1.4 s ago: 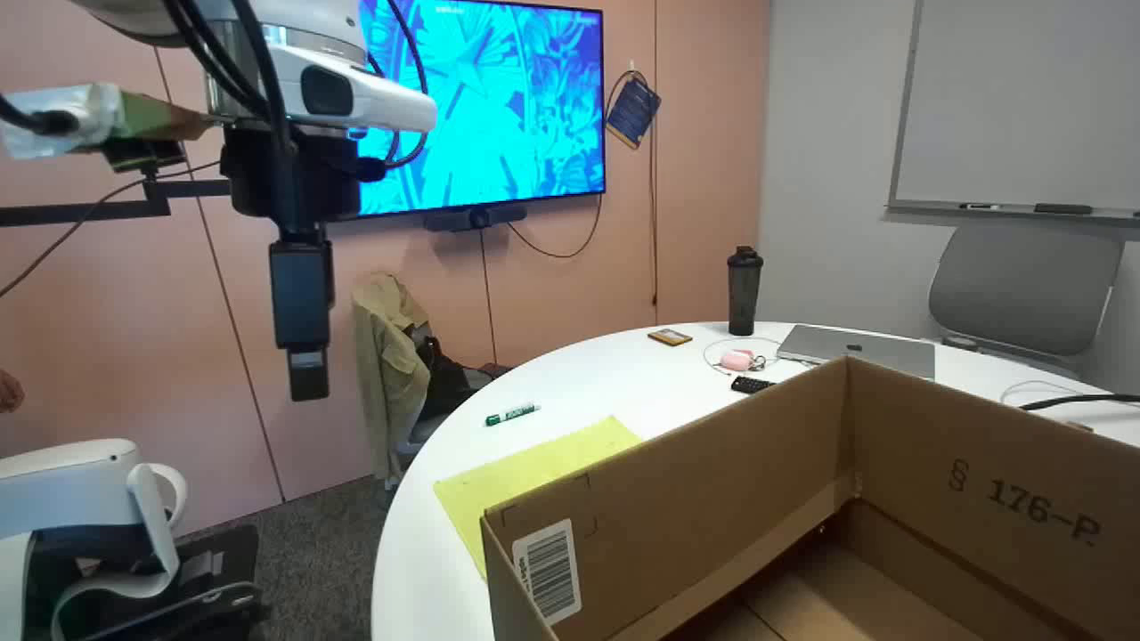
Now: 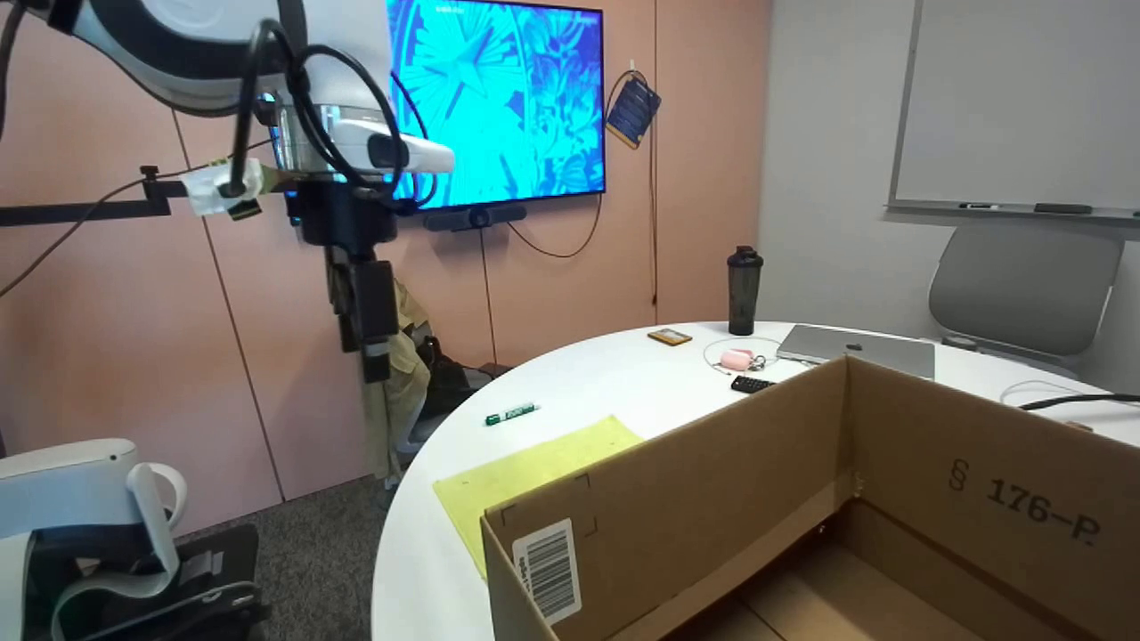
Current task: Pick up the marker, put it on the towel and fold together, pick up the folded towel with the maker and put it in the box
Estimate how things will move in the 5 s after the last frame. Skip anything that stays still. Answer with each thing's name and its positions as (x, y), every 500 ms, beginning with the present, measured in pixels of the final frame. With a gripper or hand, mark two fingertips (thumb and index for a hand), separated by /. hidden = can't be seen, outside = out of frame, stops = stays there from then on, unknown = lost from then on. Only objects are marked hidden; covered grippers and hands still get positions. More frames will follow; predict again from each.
green marker: (509, 415) (509, 415) (509, 415) (509, 415) (509, 415) (509, 415) (509, 415) (509, 415) (509, 417) (526, 423) (565, 433)
gripper: (378, 379)/(356, 353) (442, 372)/(416, 353) (480, 383)/(451, 366) (495, 375)/(466, 360) (507, 382)/(479, 368) (512, 399)/(486, 384) (515, 422)/(491, 406) (521, 419)/(506, 409) (519, 417)/(513, 414) (522, 419)/(516, 416) (566, 419)/(560, 416)

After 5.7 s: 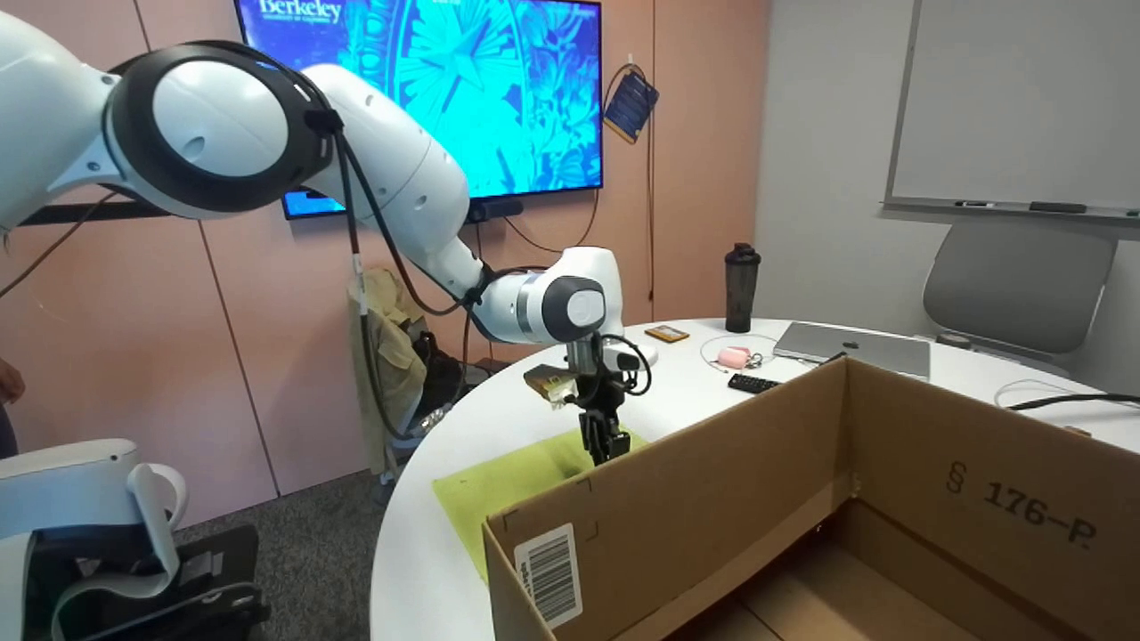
gripper: (611, 488)/(605, 482) (587, 506)/(581, 499) (580, 519)/(570, 505) (580, 523)/(561, 494) (573, 523)/(558, 488) (533, 590)/(534, 535) (509, 622)/(523, 559) (514, 634)/(532, 569) (520, 631)/(532, 572) (532, 594)/(535, 575) (530, 583)/(531, 574)

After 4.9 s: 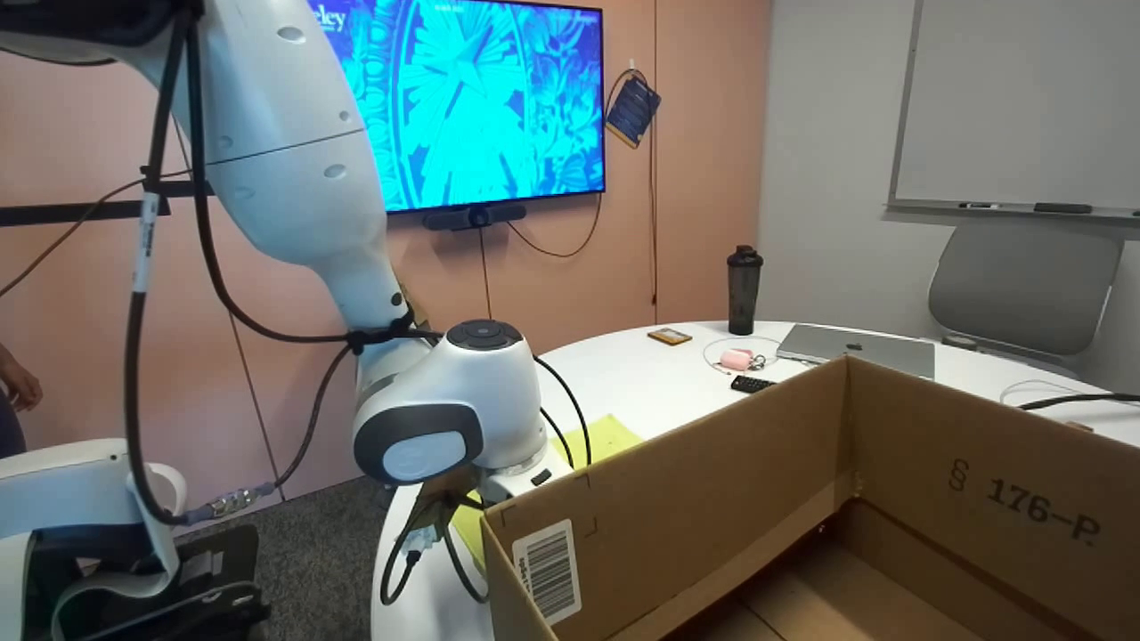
human hand on the left: (41, 390)/(30, 408) (37, 392)/(26, 410) (28, 394)/(20, 410) (28, 392)/(18, 408) (27, 390)/(17, 406) (26, 388)/(16, 404) (21, 386)/(12, 404) stops
human hand on the right: outside outside (39, 221)/(73, 226) (38, 199)/(72, 202) (37, 177)/(72, 178) (35, 156)/(71, 155) (33, 156)/(70, 154) (50, 190)/(88, 184) (60, 204)/(95, 200) (69, 218)/(102, 216) (76, 228)/(108, 228)
gripper: (532, 584)/(533, 575) (514, 539)/(514, 532) (491, 486)/(489, 481) (481, 499)/(479, 495) (485, 491)/(485, 481) (483, 461)/(479, 438) (505, 432)/(495, 406) (556, 453)/(543, 426) (608, 496)/(598, 461) (636, 526)/(630, 486) (642, 517)/(639, 491)

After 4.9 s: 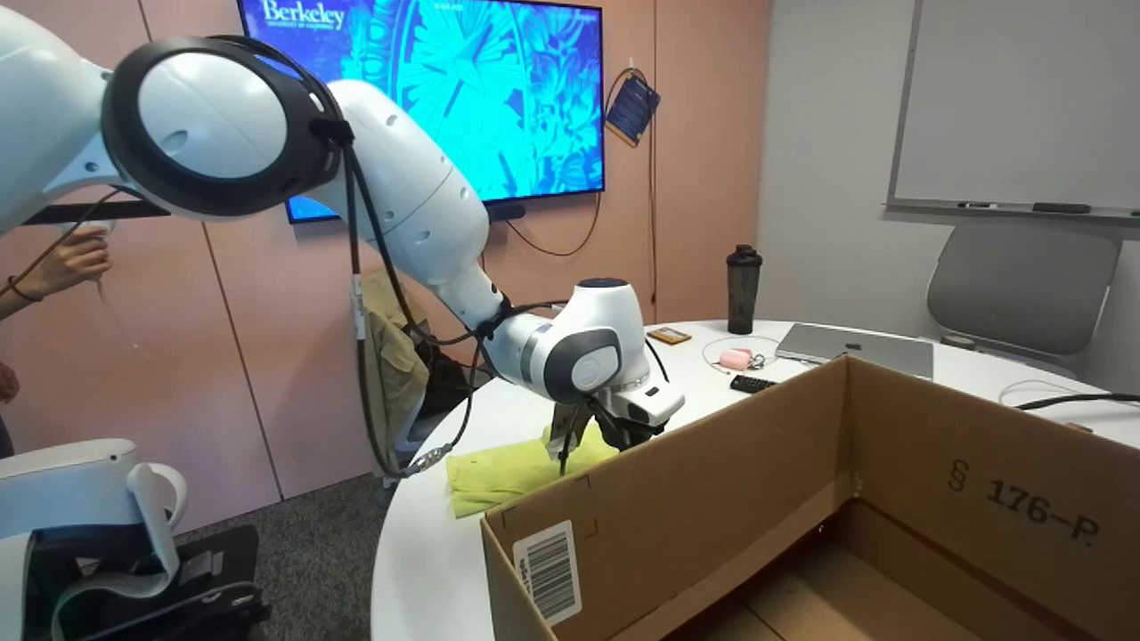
yellow towel: (550, 470) (550, 470) (550, 470) (549, 468) (549, 462) (551, 459) (552, 458) (552, 458) (552, 459) (546, 464) (521, 483)
human hand on the right: (77, 230)/(109, 230) (69, 215)/(103, 214) (75, 193)/(108, 194) (100, 188)/(129, 189) (136, 203)/(162, 205) (157, 221)/(185, 224) outside outside outside outside outside
gripper: (642, 519)/(638, 490) (642, 503)/(641, 496) (634, 489)/(633, 484) (620, 447)/(619, 442) (590, 422)/(590, 417) (598, 413)/(598, 408) (610, 415)/(613, 411) (597, 411)/(606, 392) (547, 396)/(550, 368) (511, 451)/(502, 423) (477, 501)/(451, 475)

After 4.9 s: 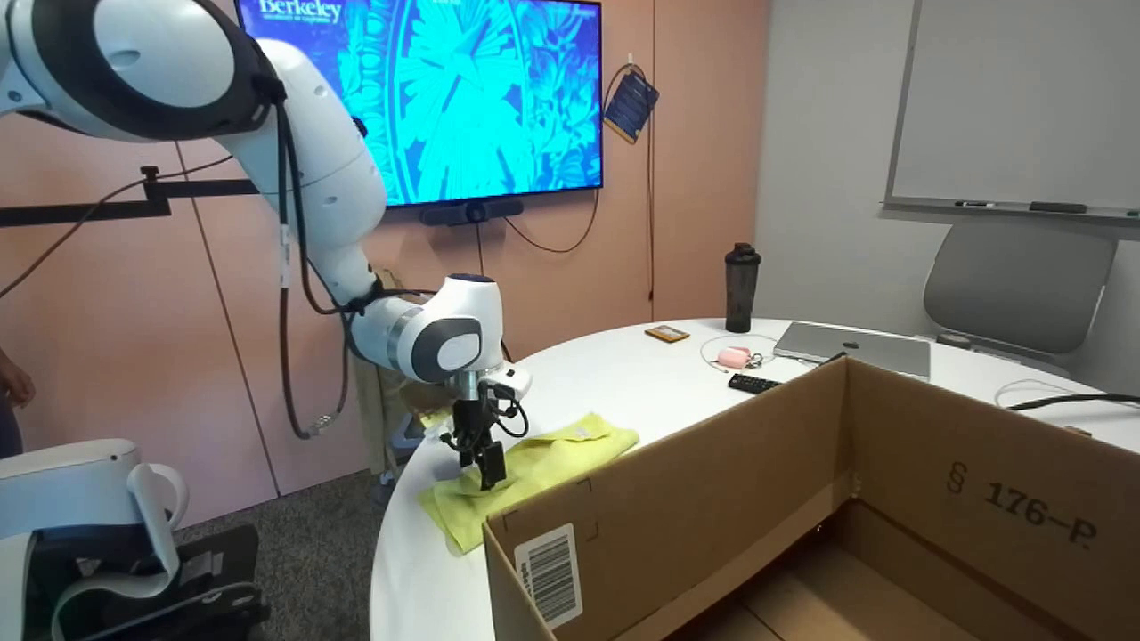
yellow towel: (525, 479) (510, 492) (510, 493) (511, 493) (511, 493) (513, 495) (515, 497) (511, 494) (514, 487) (509, 491) (501, 500)
human hand on the right: outside outside outside outside outside outside outside outside (27, 164)/(66, 158) (52, 178)/(87, 173) (78, 185)/(114, 180)
gripper: (488, 493)/(467, 465) (462, 510)/(425, 490) (462, 513)/(412, 503) (467, 543)/(403, 545) (476, 546)/(411, 563) (471, 551)/(423, 567) (450, 560)/(439, 564) (454, 554)/(443, 558) (468, 492)/(458, 493) (514, 449)/(505, 448) (541, 476)/(535, 474)

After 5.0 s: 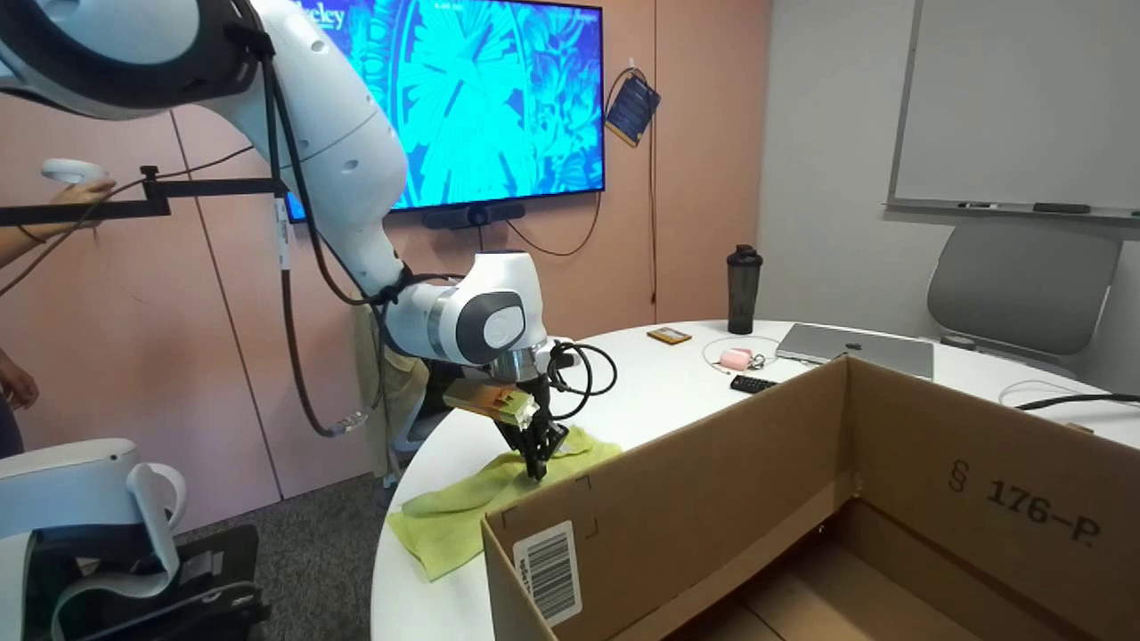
yellow towel: (501, 500) (501, 500) (501, 500) (501, 500) (501, 500) (501, 500) (501, 500) (501, 497) (502, 488) (487, 502) (458, 520)
human hand on the left: (37, 390)/(27, 408) (31, 388)/(20, 406) (9, 385)/(2, 399) (14, 381)/(6, 397) (18, 381)/(9, 397) (20, 382)/(11, 399) (28, 390)/(18, 408) (54, 391)/(42, 409) (62, 393)/(49, 411) (78, 388)/(63, 405) (84, 386)/(68, 402)
human hand on the right: (78, 185)/(114, 180) (97, 163)/(131, 155) (142, 185)/(169, 187) (166, 215)/(192, 214) outside outside outside outside outside outside outside
gripper: (541, 476)/(535, 474) (545, 444)/(529, 436) (542, 417)/(518, 399) (550, 428)/(529, 407) (576, 448)/(555, 427) (582, 448)/(568, 434) (578, 445)/(575, 442) (576, 443)/(573, 441) (566, 421)/(564, 419) (531, 442)/(530, 440) (471, 508)/(472, 504)

